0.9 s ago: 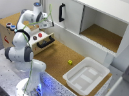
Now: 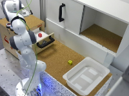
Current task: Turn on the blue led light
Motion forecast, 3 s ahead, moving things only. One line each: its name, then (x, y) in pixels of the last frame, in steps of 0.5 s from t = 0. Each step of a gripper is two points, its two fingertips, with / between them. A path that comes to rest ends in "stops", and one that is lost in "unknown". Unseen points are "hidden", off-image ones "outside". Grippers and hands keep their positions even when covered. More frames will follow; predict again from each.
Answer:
gripper: (21, 18)/(13, 20) (14, 20)/(7, 21) (13, 21)/(11, 22) (13, 23)/(13, 23) (14, 19)/(14, 19) (21, 18)/(18, 18) (32, 20)/(24, 21)

